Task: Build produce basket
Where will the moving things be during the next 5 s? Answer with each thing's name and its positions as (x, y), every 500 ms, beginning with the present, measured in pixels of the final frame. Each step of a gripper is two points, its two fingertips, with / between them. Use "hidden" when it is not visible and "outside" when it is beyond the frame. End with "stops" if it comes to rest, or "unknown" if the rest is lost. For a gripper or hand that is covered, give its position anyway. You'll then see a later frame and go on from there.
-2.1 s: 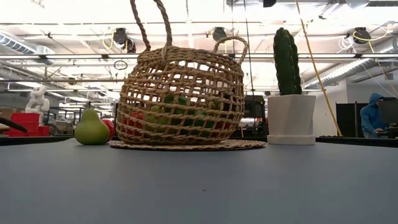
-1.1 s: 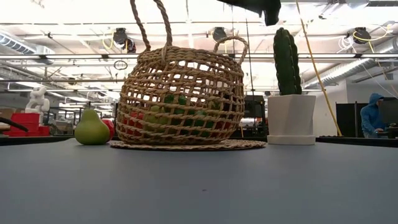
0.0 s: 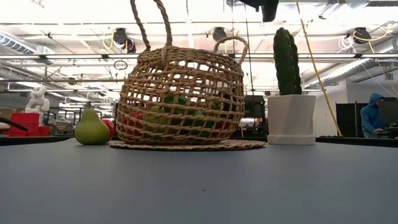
robot's left gripper: outside (67, 34)/(29, 39) outside outside outside outside outside outside outside (86, 77)/(57, 43) (53, 147)/(48, 145)

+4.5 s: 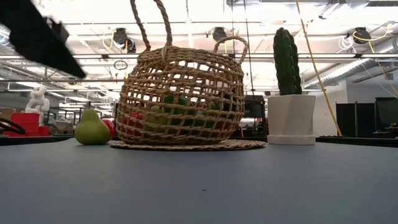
red apple: hidden hidden (188, 35) (188, 56) (189, 83) (190, 109) stops
robot's left gripper: (86, 77)/(57, 43) (53, 147)/(48, 145) (77, 140)/(83, 141) (79, 140)/(86, 141) (76, 128)/(84, 128) (66, 99)/(79, 95) (70, 103)/(79, 114) (74, 124)/(82, 138) (79, 129)/(93, 137) (87, 110)/(102, 119) (91, 114)/(107, 121)
robot's right gripper: outside outside (174, 14)/(190, 15) (179, 34)/(199, 33) outside/(194, 5) outside outside (205, 10)/(207, 21) (212, 56)/(212, 66) (217, 78)/(217, 86) (217, 81)/(218, 88)

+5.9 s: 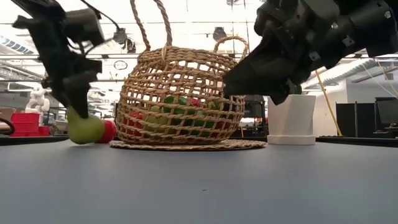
green pear: (85, 126) (84, 77) (83, 28) (92, 26) (90, 78) (64, 124) (54, 124) (35, 123) (37, 124) (61, 128) (106, 127)
robot's left gripper: (79, 116)/(87, 118) (93, 87)/(88, 69) (77, 44)/(52, 7) outside outside (69, 56)/(47, 35) (78, 113)/(72, 104) (64, 35)/(43, 9) (40, 136)/(30, 126) (55, 160)/(44, 150) (72, 153)/(63, 144)
robot's right gripper: (215, 75)/(217, 86) outside/(177, 21) outside outside outside/(116, 1) (92, 22)/(121, 38) (72, 90)/(109, 102) (59, 96)/(97, 102) (57, 96)/(95, 101) (46, 84)/(88, 103) (80, 143)/(113, 158)

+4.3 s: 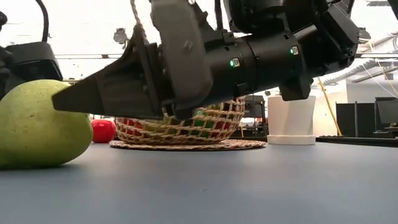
green pear: (37, 124) (96, 133) (121, 118) hidden hidden (208, 108) (208, 108) (208, 107) (207, 106) stops
red apple: (101, 131) hidden hidden (101, 131) (101, 131) (101, 131) (101, 131) (104, 131) (108, 130) (112, 130) (113, 130)
robot's left gripper: (39, 156)/(25, 146) (73, 150)/(64, 138) (48, 164)/(34, 157) (38, 143)/(19, 139) (76, 122)/(83, 129) (74, 121)/(87, 133) (86, 120)/(102, 129) (84, 120)/(103, 126) (95, 120)/(112, 123) (98, 127)/(111, 129) (102, 118)/(111, 119)
robot's right gripper: (49, 89)/(87, 102) (65, 116)/(105, 138) (86, 100)/(116, 121) outside (183, 42)/(200, 44) (183, 44)/(196, 49) (181, 57)/(195, 62) (173, 50)/(187, 59) (174, 46)/(188, 56) (174, 42)/(188, 53) (177, 49)/(189, 55)

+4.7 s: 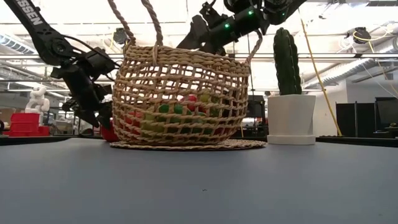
red apple: (113, 130) (113, 130) (114, 131) (114, 131) (115, 131) (119, 131) (123, 131) (123, 131) (123, 131) (123, 131) (116, 92)
robot's left gripper: (100, 126)/(110, 127) (107, 103)/(118, 103) (119, 109)/(126, 107) (119, 112)/(123, 112) (114, 115)/(118, 115) (117, 122)/(121, 122) (122, 121)/(124, 121) (123, 116)/(123, 116) (126, 103)/(128, 102) (126, 120)/(130, 119) (125, 114)/(125, 114)
robot's right gripper: (175, 45)/(188, 54) (179, 50)/(191, 56) (179, 49)/(192, 55) (181, 56)/(194, 61) (182, 56)/(194, 62) (181, 55)/(194, 62) (180, 46)/(194, 56) (175, 39)/(190, 53) (170, 29)/(185, 44) (173, 31)/(187, 45) (169, 24)/(182, 41)

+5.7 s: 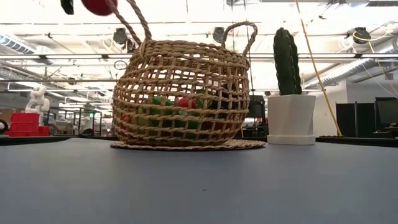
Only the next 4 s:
red apple: (99, 1) hidden hidden hidden hidden (166, 15) (190, 55) (178, 83) (168, 89)
robot's left gripper: outside outside outside outside outside outside (121, 22)/(121, 17) (98, 28)/(96, 24) (91, 24)/(89, 20)
robot's right gripper: outside outside outside outside outside outside/(173, 1) (181, 40)/(199, 45) outside/(234, 5) outside/(287, 1)

